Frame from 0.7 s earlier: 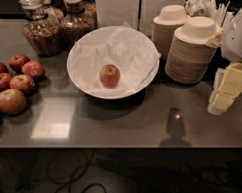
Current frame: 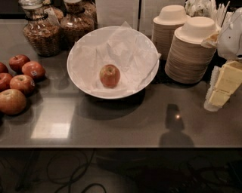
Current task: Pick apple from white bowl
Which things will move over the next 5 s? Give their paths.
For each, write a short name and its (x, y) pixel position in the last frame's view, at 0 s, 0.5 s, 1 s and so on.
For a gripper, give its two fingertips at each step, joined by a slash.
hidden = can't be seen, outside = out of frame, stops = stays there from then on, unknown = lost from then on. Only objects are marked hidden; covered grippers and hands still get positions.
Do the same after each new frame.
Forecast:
robot gripper with yellow fingers: (210, 107)/(203, 44) (191, 96)/(181, 37) (185, 93)/(174, 35) (163, 89)/(155, 32) (140, 86)/(134, 35) (121, 85)/(117, 41) (117, 86)/(112, 45) (115, 87)/(110, 46) (113, 84)/(109, 46) (113, 85)/(109, 48) (114, 89)/(109, 56)

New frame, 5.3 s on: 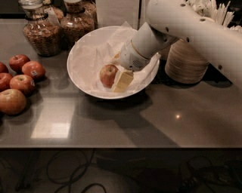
robot gripper with yellow fingers: (115, 92)/(109, 61) (111, 91)/(106, 60) (105, 90)/(101, 58) (100, 88)/(96, 57) (99, 88)/(95, 58) (99, 88)/(95, 58) (103, 88)/(99, 58) (109, 88)/(105, 57) (109, 88)/(105, 61) (107, 86)/(105, 64) (107, 86)/(105, 65)

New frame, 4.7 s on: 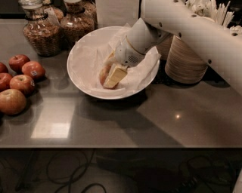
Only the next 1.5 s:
red-yellow apple: (110, 77) (110, 77) (112, 75) (114, 72)
robot gripper with yellow fingers: (107, 86)/(105, 65) (107, 86)/(105, 65) (109, 83)/(107, 62) (112, 80)/(110, 59)

